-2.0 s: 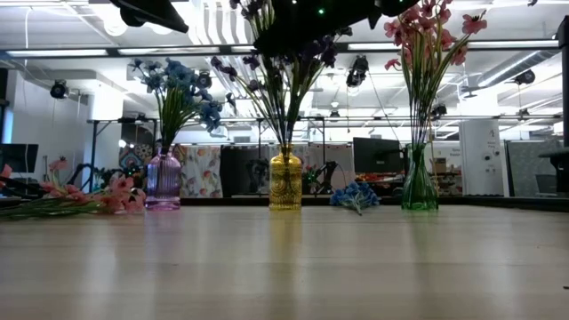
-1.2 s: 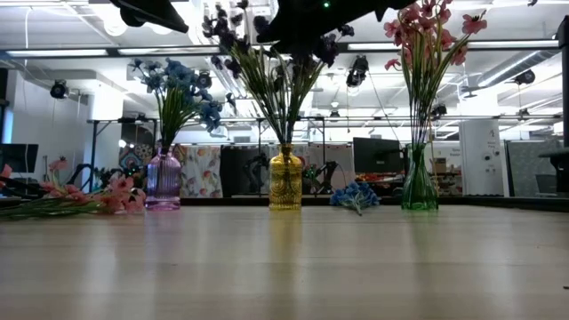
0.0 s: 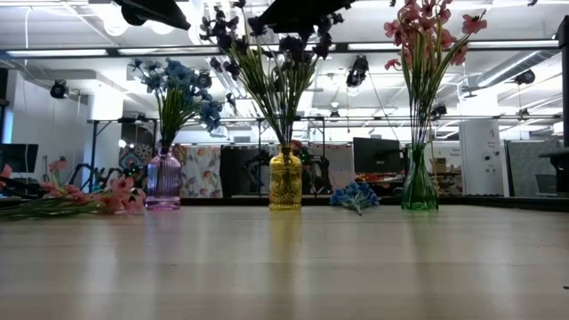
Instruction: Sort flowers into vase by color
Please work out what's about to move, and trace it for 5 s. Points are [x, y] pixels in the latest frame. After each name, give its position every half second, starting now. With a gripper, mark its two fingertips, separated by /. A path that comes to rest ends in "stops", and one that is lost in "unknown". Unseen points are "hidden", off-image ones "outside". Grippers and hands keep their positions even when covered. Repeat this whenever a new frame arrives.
robot's left gripper: [187, 27]/[185, 22] outside outside [226, 17]/[230, 17] [247, 38]/[251, 38] [226, 11]/[229, 9] outside outside [228, 4]/outside [227, 51]/[240, 41] [257, 68]/[276, 65]
robot's right gripper: [260, 24]/[273, 32] outside/[274, 9] outside outside outside outside outside outside outside outside outside

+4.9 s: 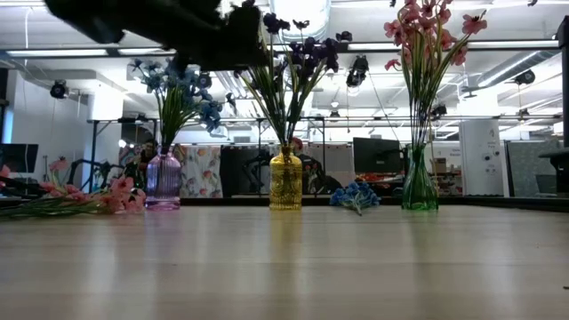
robot's left gripper: [249, 64]/[267, 61] [253, 71]/[274, 69] [254, 75]/[273, 73] [261, 74]/[275, 72] [263, 75]/[271, 74] [264, 76]/[270, 75] [264, 79]/[270, 78] stops

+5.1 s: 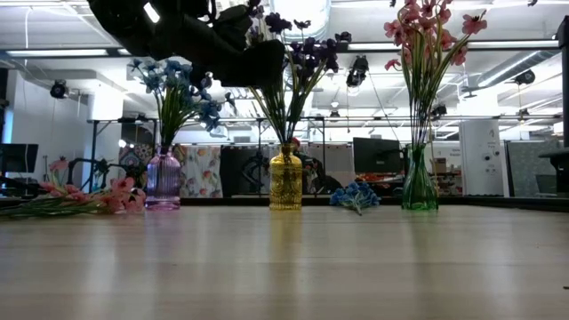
robot's left gripper: [263, 82]/[269, 82] [265, 80]/[271, 80] [274, 87]/[280, 88] [274, 87]/[280, 87] [274, 86]/[280, 87] [270, 84]/[284, 86] [265, 77]/[282, 79] [256, 76]/[272, 78] [237, 56]/[251, 58] [219, 49]/[230, 51] [213, 55]/[225, 57]

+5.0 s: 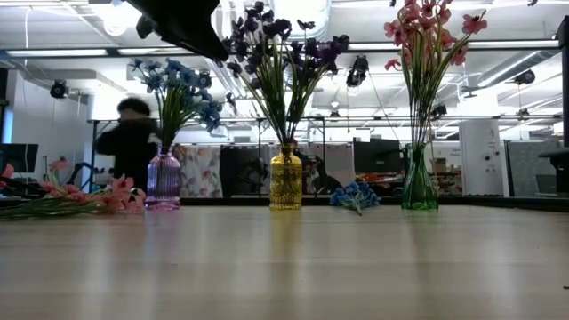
pink flower bunch: [73, 200] [73, 200] [73, 200] [73, 200] [73, 200] [73, 200] [73, 200] [76, 201] [104, 198] [116, 205] [114, 205]
robot's left gripper: [213, 55]/[225, 57] [209, 56]/[220, 58] [173, 42]/[181, 41] [159, 65]/[163, 56] [43, 125]/[54, 119] outside/[16, 175] outside outside [7, 212]/[7, 213] [9, 204]/[14, 207] [55, 212]/[68, 217]
robot's right gripper: outside outside outside/[294, 8] [279, 16]/[288, 26] [280, 16]/[288, 25] stops

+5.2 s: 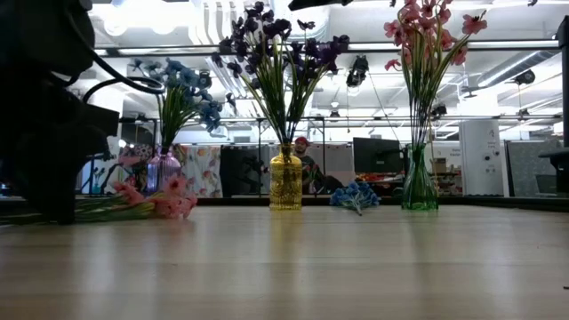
pink flower bunch: [113, 205] [129, 193] [153, 112] [162, 6] [160, 16] [171, 23] [172, 25] [171, 25] hidden [362, 4] [355, 6]
robot's left gripper: [51, 220]/[64, 225] [59, 219]/[59, 219] [77, 150]/[77, 150] outside outside outside outside outside [179, 30]/[168, 5] [173, 26]/[166, 8] outside
robot's right gripper: [281, 4]/[287, 14] outside outside outside outside outside outside outside outside outside outside

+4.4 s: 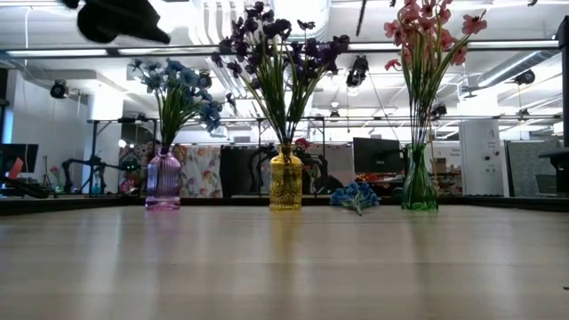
pink flower bunch: [364, 4] [357, 6] [350, 8] [349, 12] [357, 21] [367, 33] [382, 41] [386, 49] [386, 50] [387, 55] [389, 59]
robot's left gripper: [166, 42]/[158, 24] outside [192, 35]/[191, 33] [187, 27]/[186, 26] [187, 29]/[186, 28] stops
robot's right gripper: outside outside outside outside [339, 14]/[339, 14] [356, 35]/[356, 35] [372, 39]/[372, 39] [376, 44]/[376, 44] [376, 44]/[376, 44] [376, 47]/[376, 47] [375, 52]/[375, 52]

